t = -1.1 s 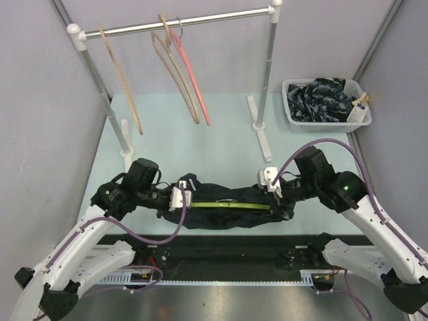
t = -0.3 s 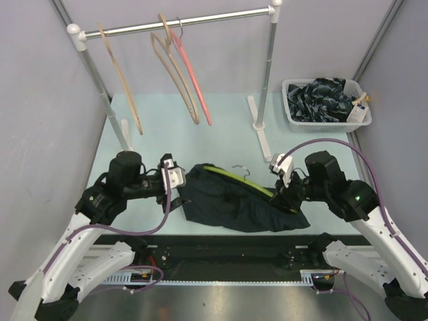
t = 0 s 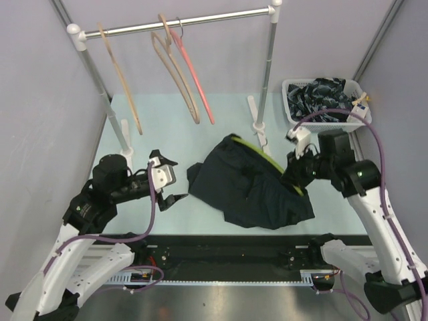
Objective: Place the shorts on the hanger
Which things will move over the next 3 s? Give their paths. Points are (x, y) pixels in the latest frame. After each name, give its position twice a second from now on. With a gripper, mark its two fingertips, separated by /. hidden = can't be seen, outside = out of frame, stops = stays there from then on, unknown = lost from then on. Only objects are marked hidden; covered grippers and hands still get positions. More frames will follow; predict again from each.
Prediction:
dark shorts: (249, 185) (249, 126) (245, 92) (245, 94) (247, 100) stops
lime green hanger: (269, 160) (260, 80) (252, 43) (252, 43) (253, 47) stops
robot's left gripper: (179, 165)/(188, 193) (178, 169)/(188, 197) (179, 173)/(188, 200) (180, 174)/(188, 201) (178, 173)/(190, 196) (157, 165)/(174, 183) (122, 170)/(146, 183)
robot's right gripper: (282, 178)/(283, 177) (273, 101)/(274, 100) (263, 66)/(263, 66) (256, 62)/(257, 62) (253, 64)/(270, 59) (282, 101)/(307, 89) (285, 166)/(306, 154)

